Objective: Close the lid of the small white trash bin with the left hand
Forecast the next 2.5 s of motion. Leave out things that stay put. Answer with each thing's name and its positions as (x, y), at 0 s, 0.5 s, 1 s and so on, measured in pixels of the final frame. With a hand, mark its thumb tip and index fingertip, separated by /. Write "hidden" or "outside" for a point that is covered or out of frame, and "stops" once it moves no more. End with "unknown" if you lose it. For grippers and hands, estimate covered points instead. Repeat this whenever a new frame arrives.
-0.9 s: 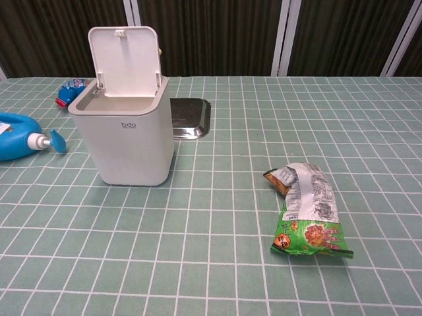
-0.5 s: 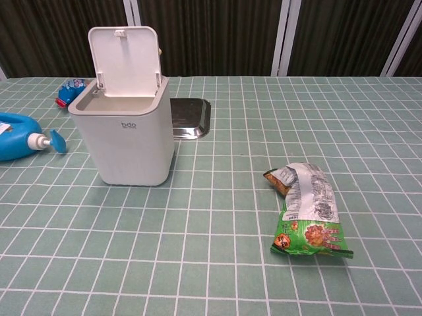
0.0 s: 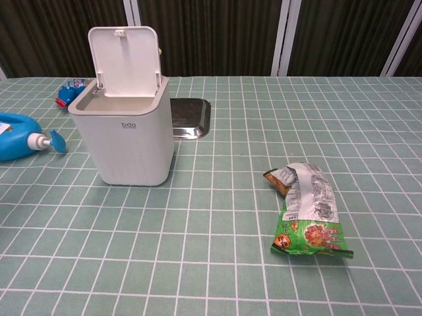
white trash bin lid: (125, 61) (125, 61) (122, 80) (123, 93) stops
left robot hand: outside (100, 14)/(116, 5) (97, 63)/(122, 59) (98, 107)/(130, 103) (73, 97)/(113, 75) outside

